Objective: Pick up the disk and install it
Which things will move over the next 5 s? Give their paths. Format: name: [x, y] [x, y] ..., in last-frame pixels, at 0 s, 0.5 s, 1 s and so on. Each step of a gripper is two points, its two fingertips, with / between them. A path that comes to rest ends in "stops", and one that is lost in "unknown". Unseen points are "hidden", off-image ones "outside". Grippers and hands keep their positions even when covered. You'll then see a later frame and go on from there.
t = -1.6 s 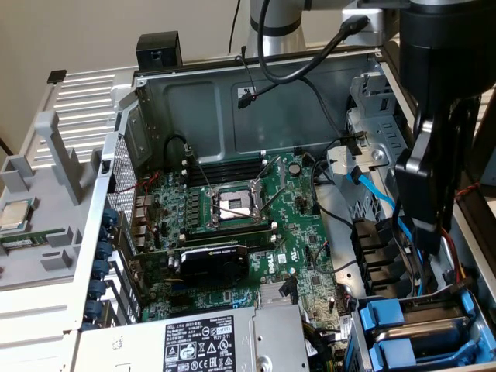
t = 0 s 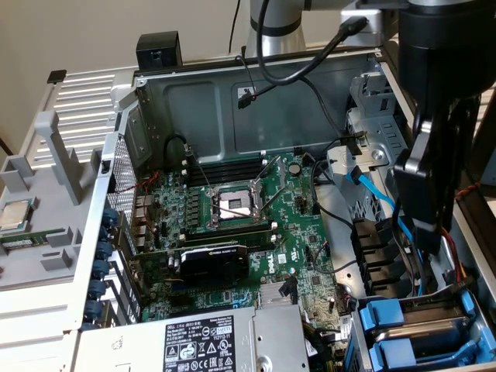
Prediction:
black robot gripper: [426, 253]/[433, 236] [425, 255]/[432, 239] [424, 254]/[431, 238] [422, 252]/[429, 236] [422, 251]/[429, 235] [422, 250]/[429, 235] [422, 250]/[429, 234] [421, 250]/[429, 234] [420, 250]/[430, 234] [420, 248]/[431, 231] [421, 241]/[432, 224]

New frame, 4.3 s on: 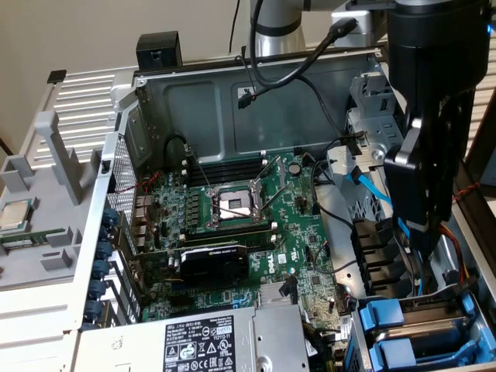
black robot gripper: [420, 250]/[430, 234] [421, 244]/[431, 227] [422, 237]/[433, 219] [425, 229]/[436, 210] [429, 219]/[440, 201] [434, 219]/[445, 200] [440, 219]/[450, 199] [445, 219]/[455, 199] stops

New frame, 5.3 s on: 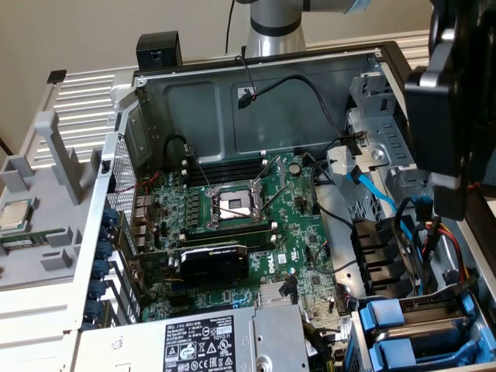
black robot gripper: [449, 219]/[458, 198] [449, 217]/[457, 197] [447, 218]/[454, 197] [443, 220]/[449, 200] [442, 222]/[446, 201] [443, 224]/[446, 202] [445, 225]/[446, 204] [440, 231]/[441, 208] [434, 238]/[435, 214] [427, 245]/[428, 219] [417, 248]/[418, 223]

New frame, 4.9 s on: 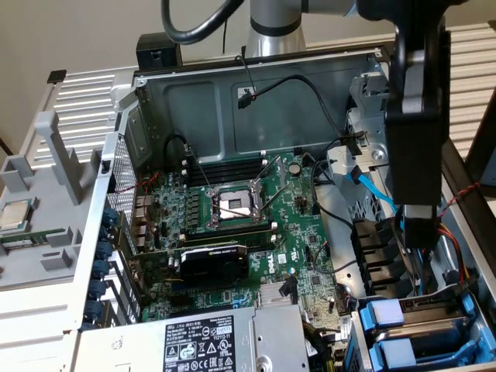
black robot gripper: [420, 248]/[421, 222] [403, 250]/[406, 224] [393, 249]/[397, 223] [387, 247]/[391, 221] [388, 248]/[392, 222] [387, 247]/[390, 221] [386, 244]/[388, 218] [388, 242]/[388, 217] [392, 241]/[390, 216] stops

